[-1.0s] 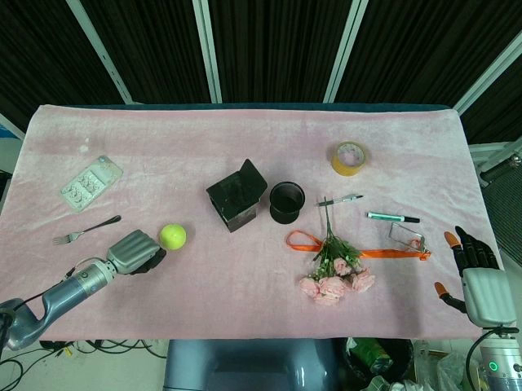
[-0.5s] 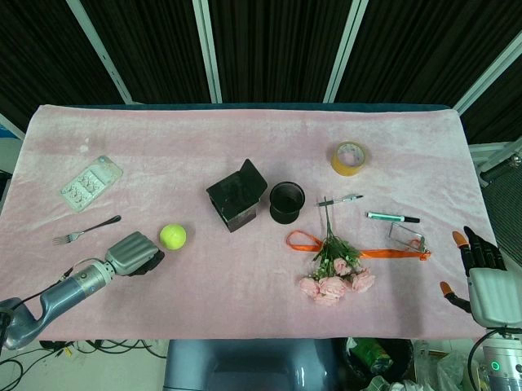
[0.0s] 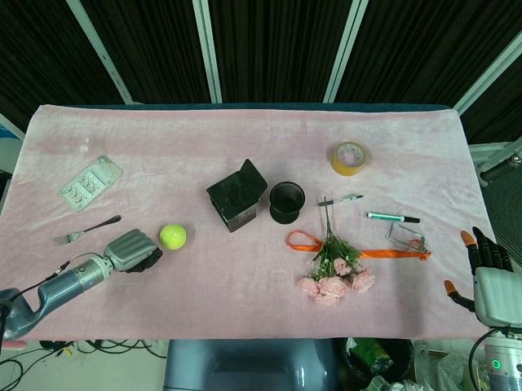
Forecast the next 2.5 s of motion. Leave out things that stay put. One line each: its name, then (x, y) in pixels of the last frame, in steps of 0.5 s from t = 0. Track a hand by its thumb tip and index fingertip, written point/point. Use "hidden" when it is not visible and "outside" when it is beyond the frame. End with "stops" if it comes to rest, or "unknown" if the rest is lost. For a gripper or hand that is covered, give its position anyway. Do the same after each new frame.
yellow tennis ball: (173, 237) (174, 236) (186, 229) (210, 216) hidden hidden
left robot hand: (158, 250)/(148, 248) (162, 246)/(153, 244) (177, 240)/(169, 239) (204, 230)/(196, 227) (231, 223)/(224, 220) (230, 224)/(223, 221)
right robot hand: (447, 283)/(463, 232) (451, 279)/(470, 231) (452, 279)/(471, 231) (454, 278)/(475, 230) stops

